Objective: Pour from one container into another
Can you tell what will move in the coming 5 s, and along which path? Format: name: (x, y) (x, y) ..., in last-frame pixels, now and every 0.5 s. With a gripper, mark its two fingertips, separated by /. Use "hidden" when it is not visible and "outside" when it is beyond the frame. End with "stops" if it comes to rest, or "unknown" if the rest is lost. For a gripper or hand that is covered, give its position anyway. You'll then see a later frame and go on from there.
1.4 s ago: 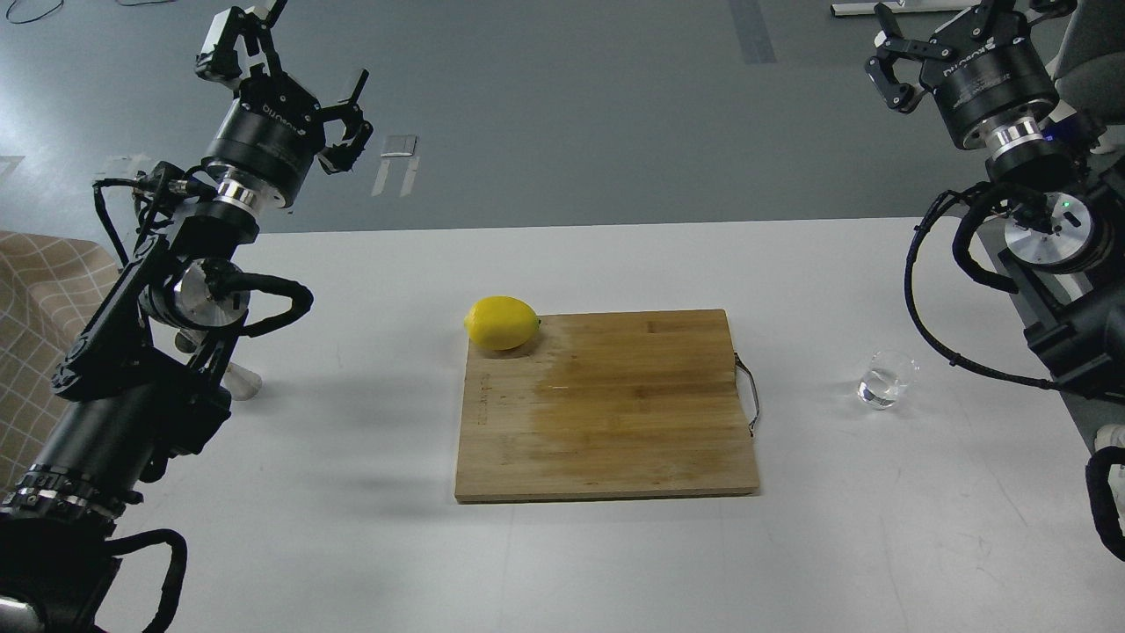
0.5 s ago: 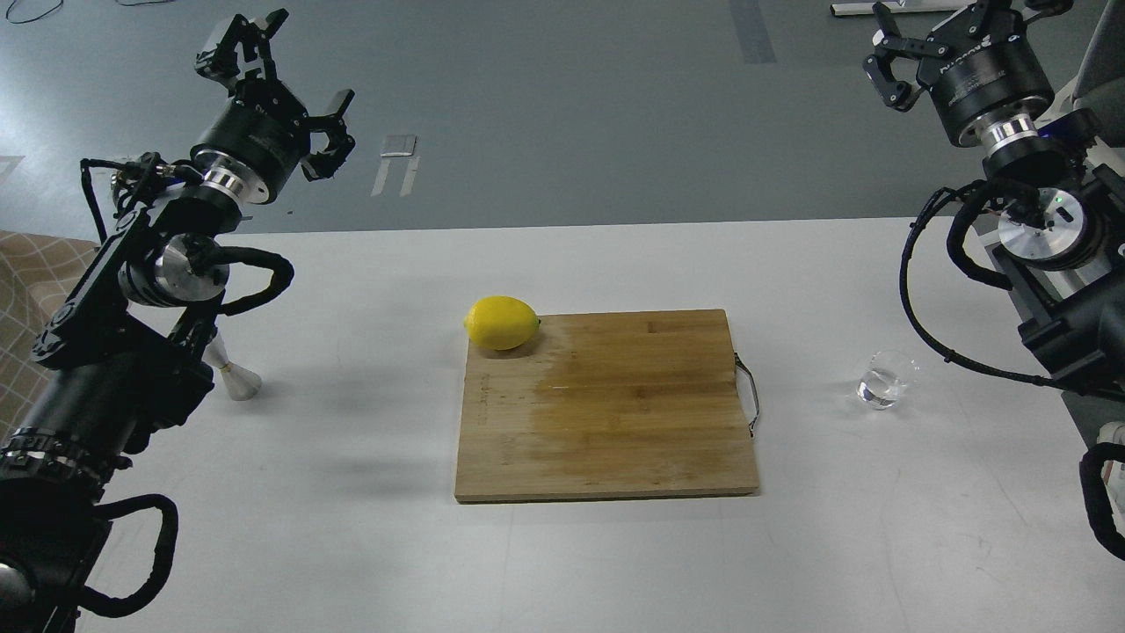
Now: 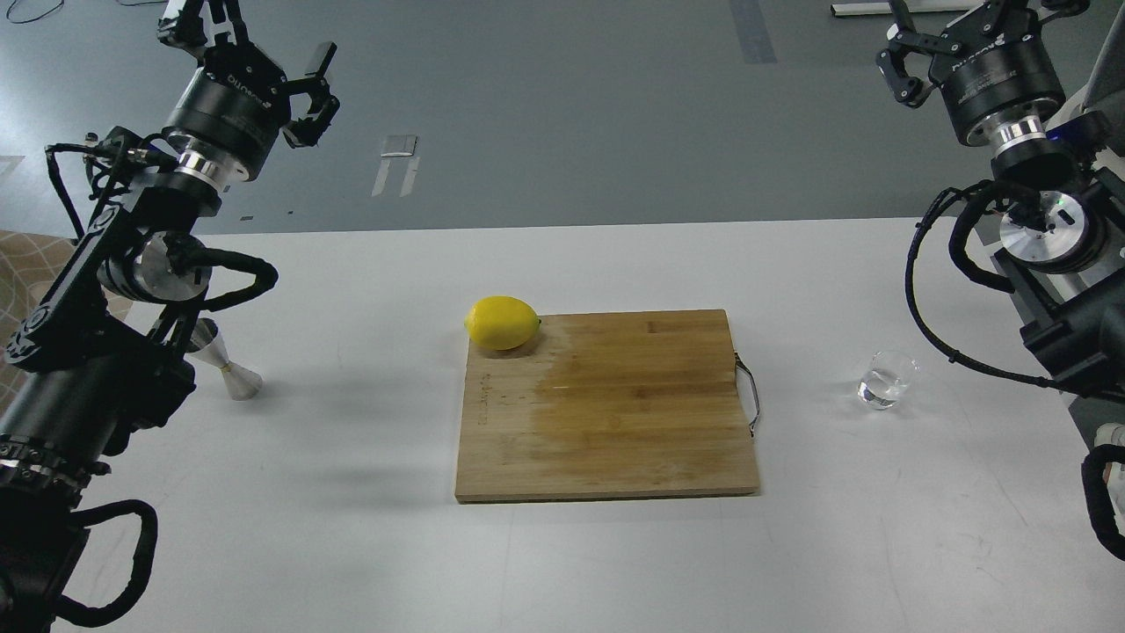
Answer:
robot's left gripper: outside/(326, 43) outside/(319, 43) outside/(322, 41) outside/(323, 34) outside/(287, 48) (334, 170)/(280, 143) (254, 305)/(190, 244) (212, 379)/(146, 334) (192, 412)/(123, 382) (253, 408)/(191, 381) (266, 396)/(204, 373)

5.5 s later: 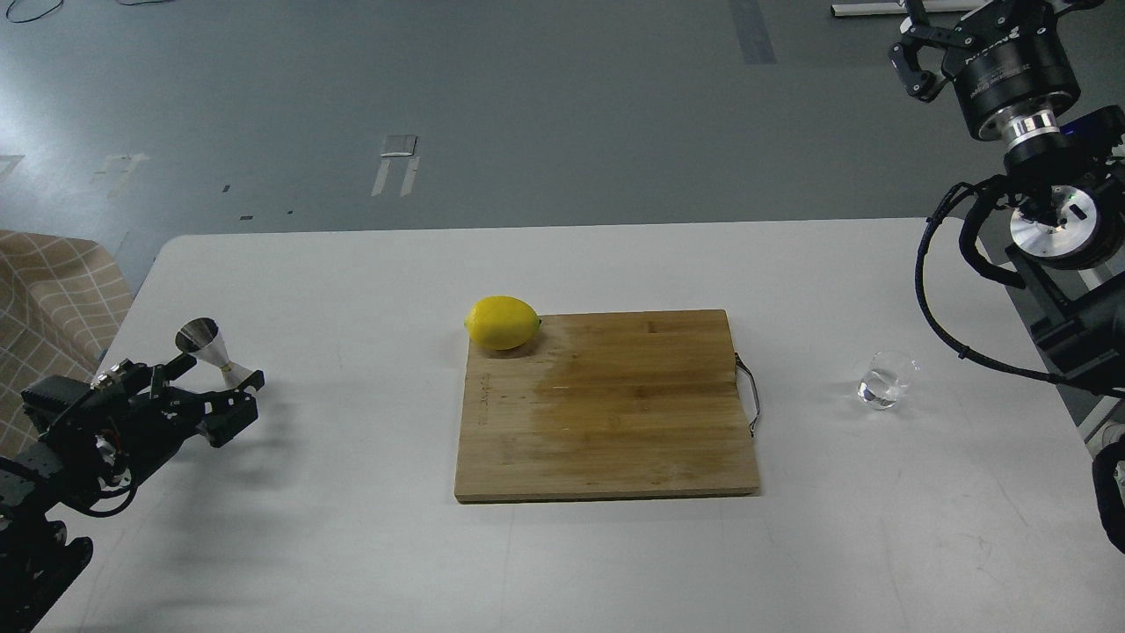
steel jigger: (220, 359) (222, 360) (225, 362) (264, 340) (329, 305) (401, 295) (501, 311) (617, 322) (662, 327) (648, 334) (625, 348)
robot's left gripper: (262, 378)/(200, 359) (260, 365)/(220, 354) (248, 369)/(248, 369) (263, 321)/(263, 321) (337, 262)/(337, 262) (428, 292)/(428, 292) (516, 320)/(516, 320) (641, 336)/(641, 336) (696, 333)/(696, 333) (668, 344)/(668, 344) (648, 359)/(648, 359)

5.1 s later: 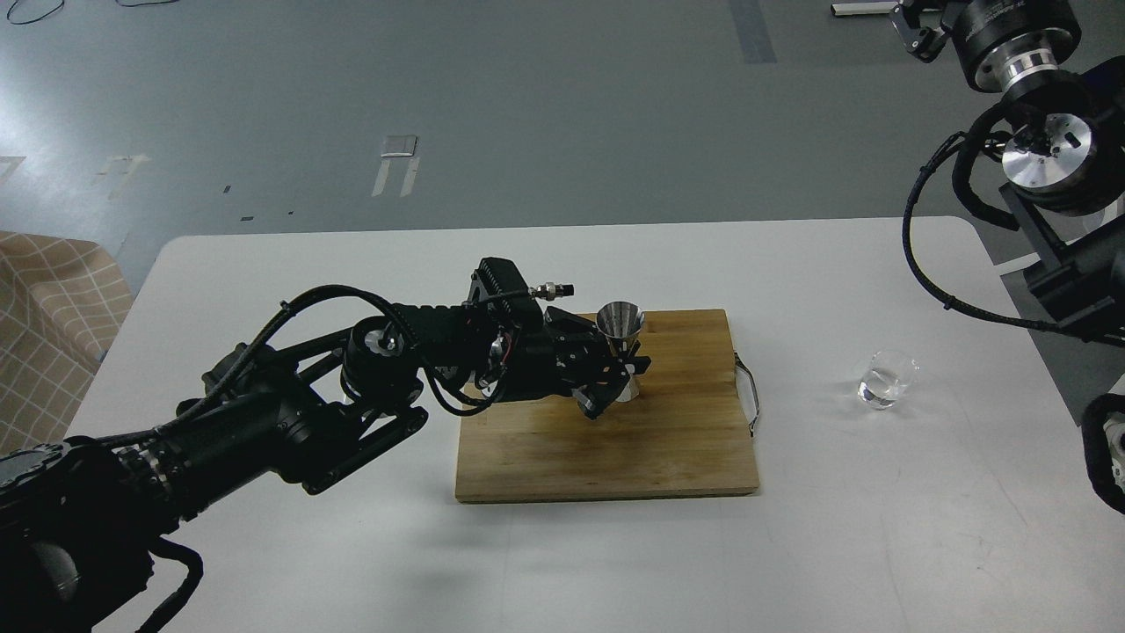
steel jigger: (621, 350) (596, 358) (580, 360) (574, 362) stops
robot's left gripper: (645, 359)/(645, 359) (619, 368)/(619, 368) (599, 363)/(599, 363) (596, 369)/(596, 369) (593, 368)/(593, 368) (601, 375)/(589, 358) (606, 383)/(579, 348) (603, 387)/(569, 341) (568, 405)/(532, 355) (501, 413)/(466, 361) (379, 399)/(338, 349)

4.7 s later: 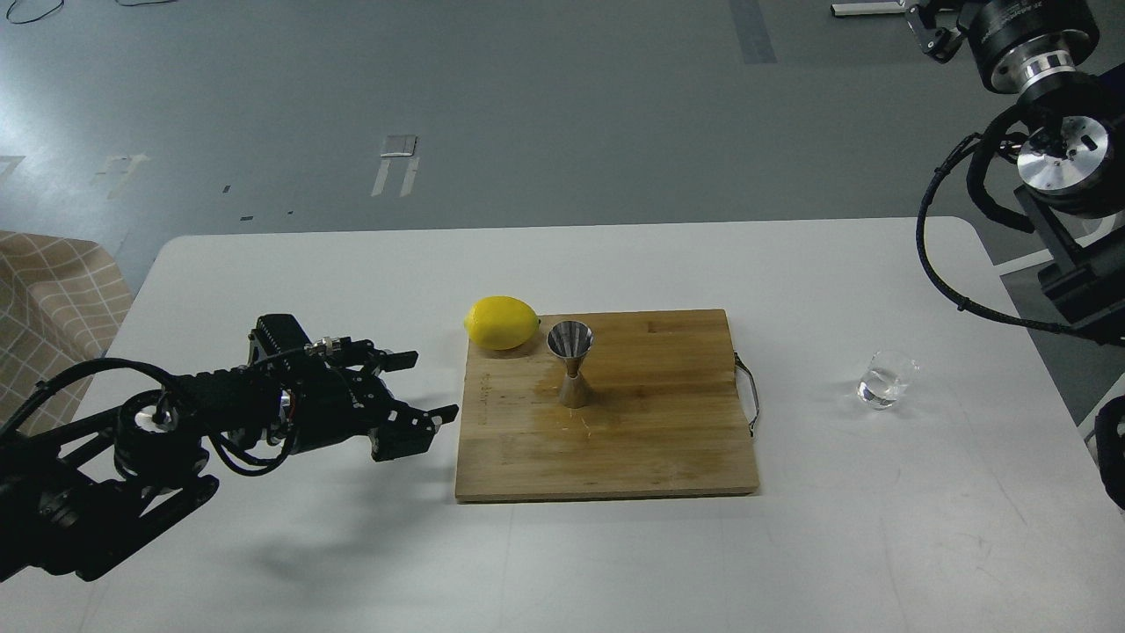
robot's left gripper: (450, 413)/(412, 363) (306, 382)/(260, 332) (216, 197)/(155, 184) outside/(134, 22) outside outside outside outside outside outside outside
robot's right gripper: outside outside outside/(1013, 6) outside/(1079, 87) outside outside/(1115, 313) outside/(1030, 386) (1013, 397)/(924, 402) (938, 395)/(858, 407) (930, 390)/(852, 402) (923, 390)/(848, 403)

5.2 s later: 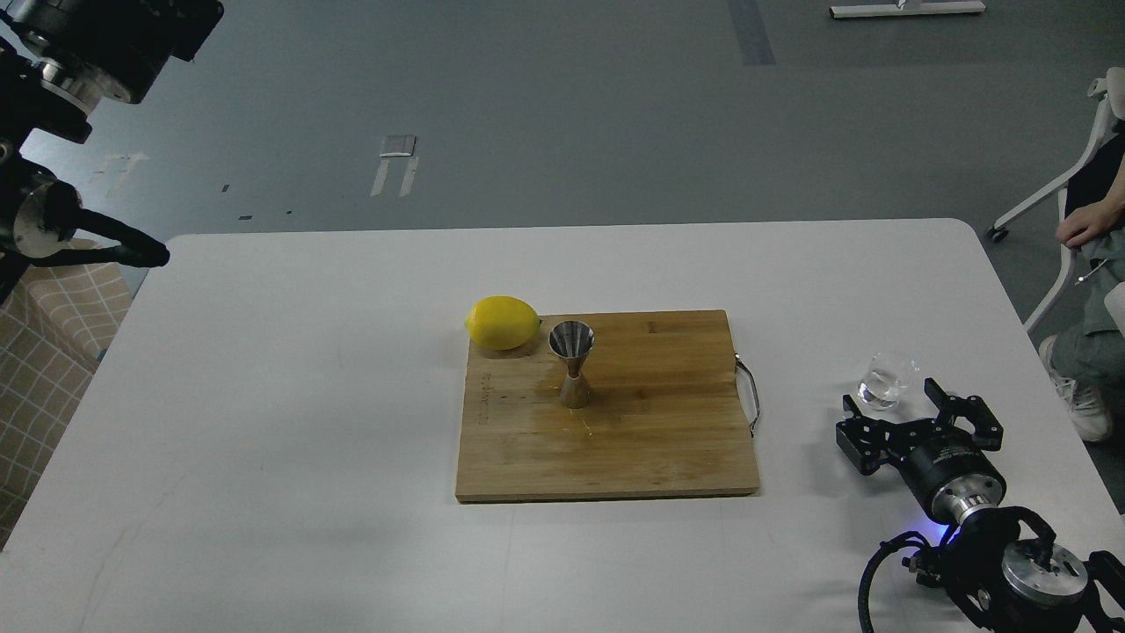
small clear glass cup: (886, 382) (886, 382) (886, 382) (886, 382) (884, 380) (887, 375) (889, 374) (890, 360) (897, 310) (818, 266) (695, 259)
robot's right gripper: (924, 391)/(849, 404) (921, 383)/(847, 396) (916, 380)/(848, 392) (899, 382)/(855, 389) (895, 380)/(851, 388) (898, 372)/(854, 379) (900, 367)/(858, 374) (892, 362)/(863, 368) (917, 295)/(884, 305) (831, 249)/(802, 266) (684, 244)/(660, 268)

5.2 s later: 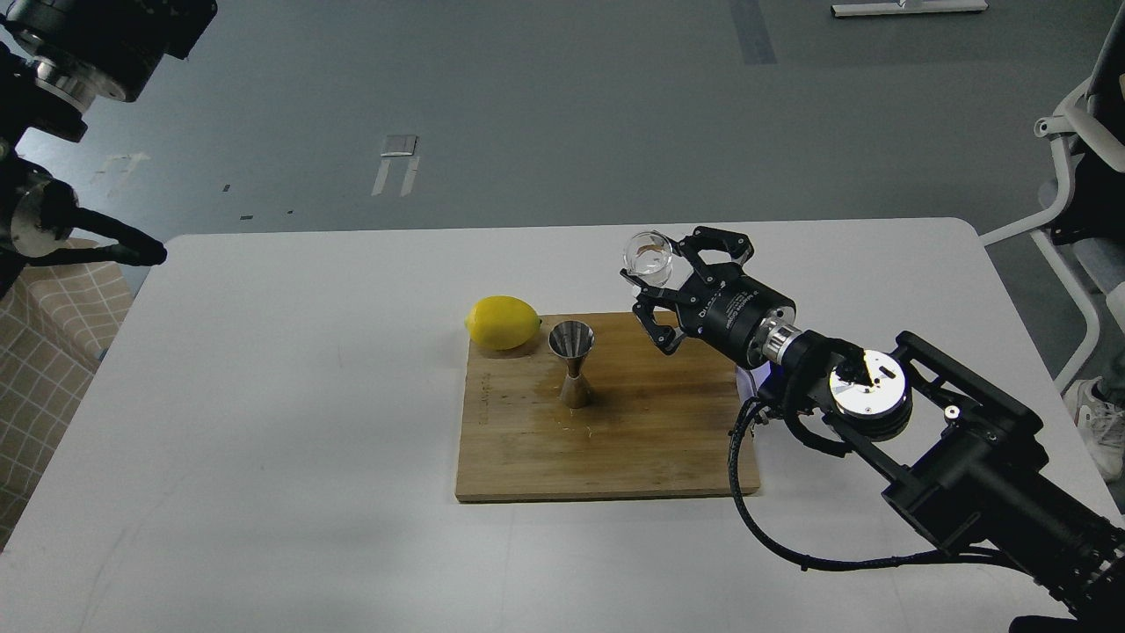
small clear glass cup: (649, 258) (633, 274) (607, 269) (587, 288) (593, 287) (588, 278) (575, 275) (569, 278) stops
robot's right gripper: (654, 242)/(632, 268) (631, 258)/(614, 287) (603, 250)/(591, 283) (582, 270)/(572, 304) (589, 271)/(579, 304) (586, 256)/(579, 291) (566, 256)/(563, 291) (559, 254)/(560, 289) (558, 251)/(561, 286) (557, 253)/(563, 286) (558, 243)/(565, 277)

